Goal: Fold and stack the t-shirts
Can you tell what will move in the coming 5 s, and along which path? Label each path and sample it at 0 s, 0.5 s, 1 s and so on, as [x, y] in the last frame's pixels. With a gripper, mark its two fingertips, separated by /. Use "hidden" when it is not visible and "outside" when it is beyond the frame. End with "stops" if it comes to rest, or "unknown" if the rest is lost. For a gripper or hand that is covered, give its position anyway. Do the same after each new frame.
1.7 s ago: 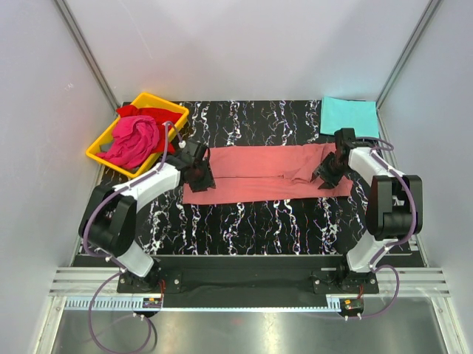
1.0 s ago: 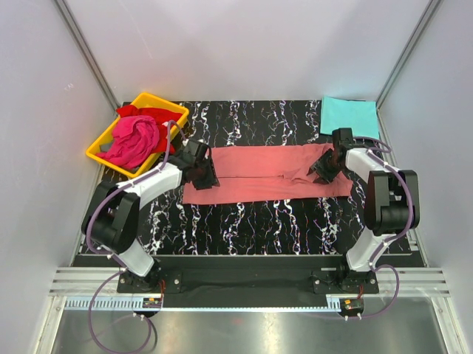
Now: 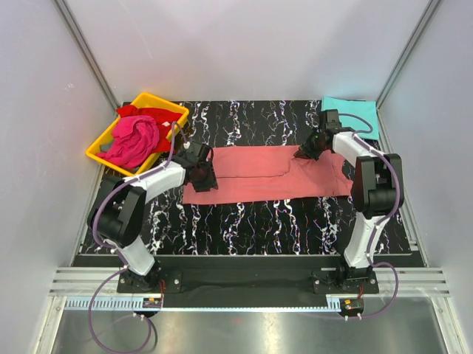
robot's left gripper: [210, 189]/[217, 187] [210, 192]/[217, 190] [204, 193]/[212, 191] [205, 193]/[213, 192] [203, 193]/[210, 192] [199, 192]/[206, 190] [203, 186]/[211, 183] [209, 185]/[217, 184] [208, 188]/[217, 186] [204, 187]/[213, 185] [200, 186]/[209, 184]
robot's right gripper: [295, 156]/[295, 156] [287, 151]/[293, 154] [349, 168]/[355, 176] [350, 182]/[355, 190] [348, 191]/[349, 192] [355, 196]/[355, 196] [354, 183]/[357, 189] [346, 182]/[351, 189] [345, 190]/[345, 190] [350, 195]/[350, 195] [354, 192]/[354, 192]

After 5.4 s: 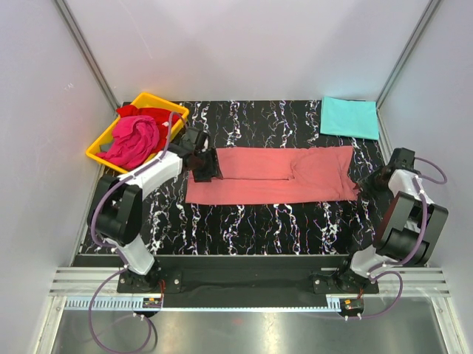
salmon pink t-shirt: [271, 176] [267, 178] [265, 179] [266, 179] [267, 180] [268, 180] [262, 185] [250, 184] [239, 174] stops
robot's left gripper: [211, 180]/[222, 177] [205, 197]/[216, 194] [193, 204]/[204, 200] [183, 211]/[194, 206] [184, 188]/[197, 183] [209, 178]/[223, 176] [196, 202]/[210, 198] [188, 208]/[201, 200] [207, 205]/[221, 201] [221, 220]/[235, 219] [222, 220]/[235, 219]
robot's right gripper: [355, 189]/[359, 193] [334, 184]/[340, 191] [335, 199]/[341, 205] [337, 198]/[343, 204] [344, 178]/[350, 189] [330, 167]/[333, 179] [319, 174]/[325, 185] [294, 153]/[303, 160] [276, 129]/[285, 133] [300, 123]/[308, 129] [306, 131]/[312, 137]

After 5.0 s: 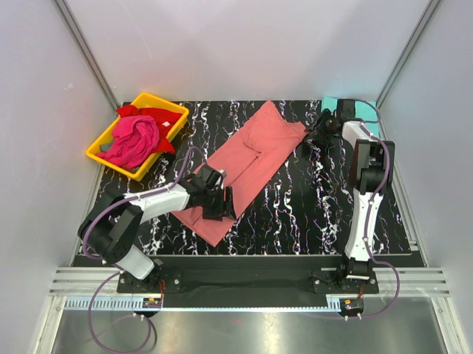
salmon pink t-shirt: [239, 174] [241, 175] [244, 172] [245, 172] [245, 172] [245, 172] [253, 179] [260, 186] [261, 187] stops
robot's left gripper: [222, 220]/[235, 219] [226, 223]/[239, 220] [246, 213]/[260, 208] [199, 191]/[215, 188] [184, 197]/[199, 192] [183, 207]/[197, 203] [180, 203]/[196, 199] [203, 242]/[218, 240] [214, 250]/[227, 249] [214, 251]/[222, 250] [213, 250]/[221, 249]
robot's right gripper: [306, 131]/[312, 138] [305, 129]/[305, 129] [302, 116]/[303, 117] [304, 124]/[313, 132] [256, 207]/[266, 214] [241, 232]/[250, 237] [256, 242]/[256, 242] [285, 254]/[285, 254] [288, 256]/[288, 256] stops

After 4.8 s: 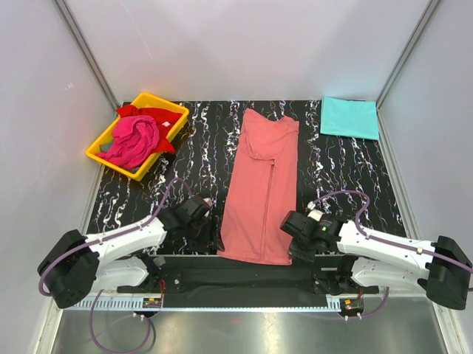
salmon pink t-shirt: [262, 190] [263, 189] [263, 188] [264, 180] [265, 169] [266, 160] stops
robot's left gripper: [209, 251]/[223, 249] [218, 250]/[218, 250] [226, 245]/[226, 245] [232, 206]/[232, 206] [236, 159]/[236, 159] [238, 154]/[238, 154] [235, 154]/[240, 151] [229, 155]/[235, 153] [243, 170]/[244, 170] [243, 155]/[245, 155] [225, 145]/[231, 143]
robot's right gripper: [291, 257]/[291, 257] [291, 257]/[291, 257] [292, 256]/[292, 256] [293, 219]/[293, 219] [296, 177]/[296, 177] [297, 169]/[297, 169] [297, 162]/[303, 164] [299, 161]/[303, 162] [286, 179]/[286, 179] [287, 164]/[287, 164] [293, 155]/[295, 155]

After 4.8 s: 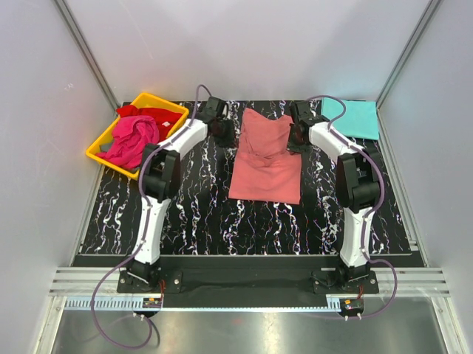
salmon pink t-shirt: [266, 159] [266, 159] [266, 159] [266, 159] [267, 158] [269, 156] [269, 156] [269, 156] [269, 156] [268, 156] [255, 179]
robot's left gripper: [234, 147]/[237, 146] [229, 155]/[235, 155] [234, 155]/[240, 155] [235, 154]/[241, 155] [239, 153]/[239, 153] [238, 150]/[238, 150] [225, 149]/[232, 148] [226, 179]/[234, 178] [230, 187]/[236, 186] [233, 189]/[233, 189] [219, 219]/[219, 219]
robot's right gripper: [292, 154]/[292, 154] [297, 153]/[305, 155] [297, 160]/[305, 162] [296, 158]/[302, 159] [299, 160]/[299, 160] [303, 156]/[303, 156] [304, 151]/[314, 156] [302, 181]/[315, 192] [294, 195]/[304, 203] [298, 200]/[298, 200] [292, 221]/[292, 221]

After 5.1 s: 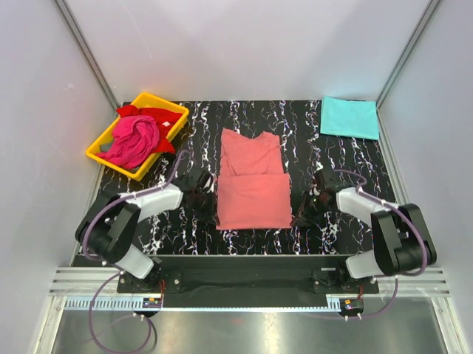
robot's left gripper: [219, 223]/[219, 223] [211, 233]/[222, 230] [216, 233]/[223, 231] [216, 234]/[224, 231] [206, 236]/[217, 234] [217, 236]/[219, 235] [217, 240]/[217, 240] [218, 232]/[218, 232] [221, 217]/[221, 217] [209, 233]/[220, 229] [217, 230]/[224, 227]
robot's right gripper: [292, 224]/[292, 224] [290, 226]/[300, 233] [289, 230]/[298, 236] [291, 232]/[292, 233] [291, 233]/[291, 233] [292, 234]/[292, 234] [293, 233]/[293, 233] [292, 226]/[292, 226] [290, 212]/[290, 212] [288, 221]/[301, 228] [286, 226]/[292, 229]

